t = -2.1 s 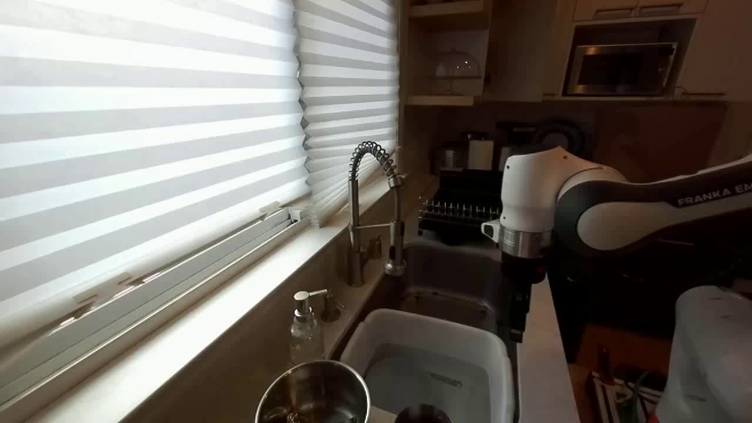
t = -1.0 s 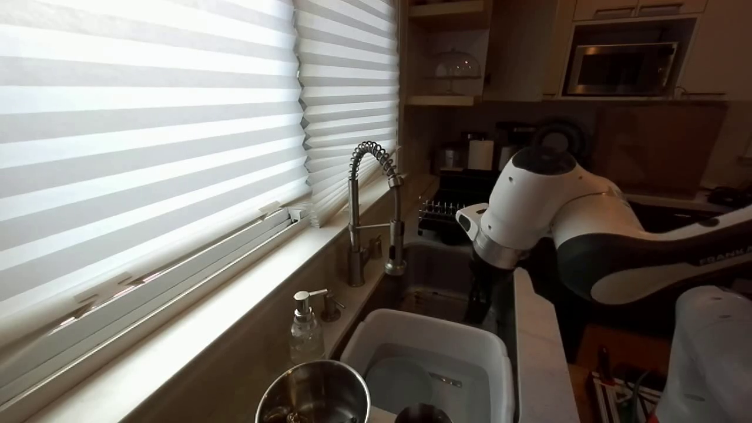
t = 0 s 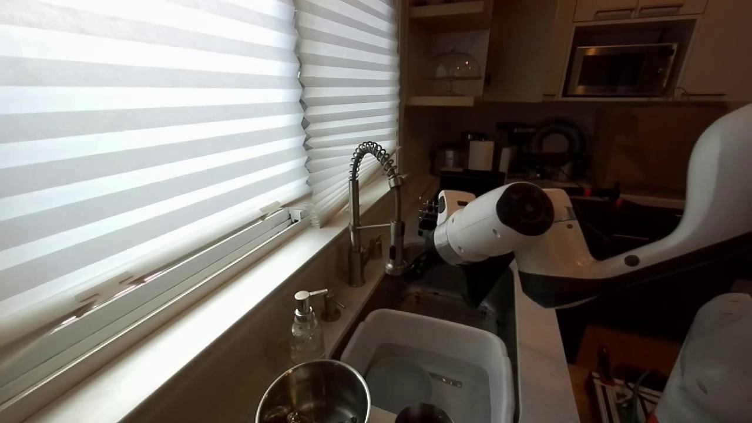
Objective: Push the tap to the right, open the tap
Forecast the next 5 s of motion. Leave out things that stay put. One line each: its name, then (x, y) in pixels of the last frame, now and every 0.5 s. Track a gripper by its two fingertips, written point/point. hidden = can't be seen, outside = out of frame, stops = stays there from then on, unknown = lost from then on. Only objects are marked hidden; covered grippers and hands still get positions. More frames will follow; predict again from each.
spring-neck metal tap spout: (377, 209) (377, 209) (378, 208) (382, 207) (389, 204) stops
gripper: (429, 246)/(405, 272) (414, 238)/(387, 259) (414, 233)/(388, 253) (418, 232)/(395, 253) (429, 229)/(411, 250) (436, 224)/(421, 245) (444, 219)/(431, 240) (446, 228)/(434, 248) (465, 222)/(456, 241) (468, 219)/(462, 234) (467, 215)/(460, 231)

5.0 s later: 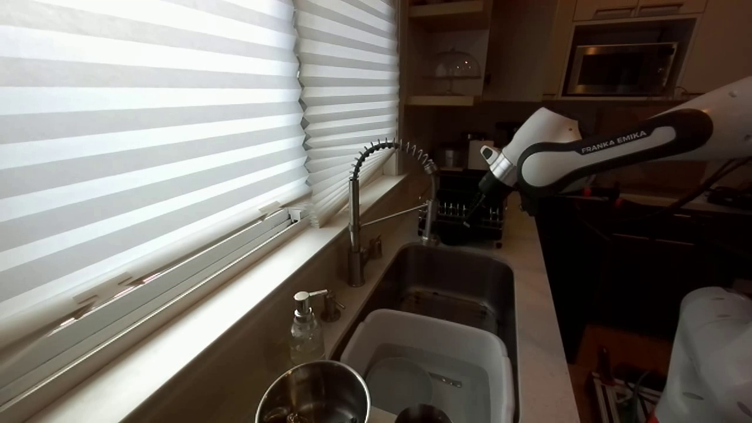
gripper: (467, 215)/(460, 231) (462, 203)/(456, 216) (439, 208)/(436, 216) (422, 216)/(420, 221) (403, 218)/(401, 222) (392, 222)/(390, 226) (387, 228)/(385, 232) (383, 228)/(381, 234) stops

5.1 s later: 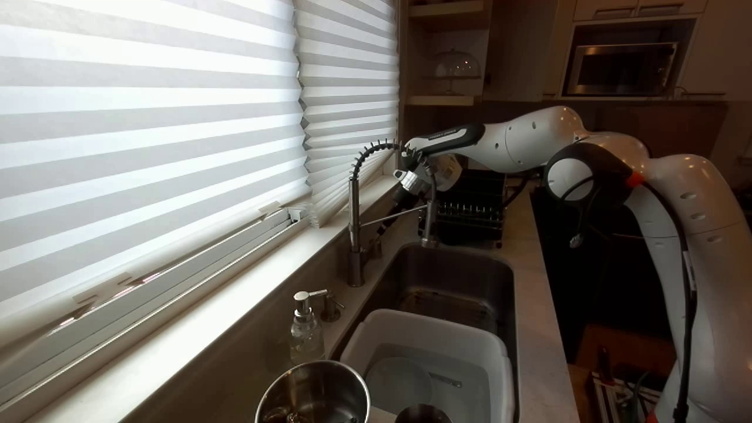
gripper: (382, 231)/(378, 236) (384, 233)/(379, 237) (384, 237)/(380, 241) (383, 236)/(378, 240) (384, 233)/(378, 238) (387, 228)/(382, 234) (412, 209)/(410, 214) (440, 195)/(440, 198) (471, 184)/(473, 185) (489, 179)/(493, 180) (497, 182)/(503, 183)

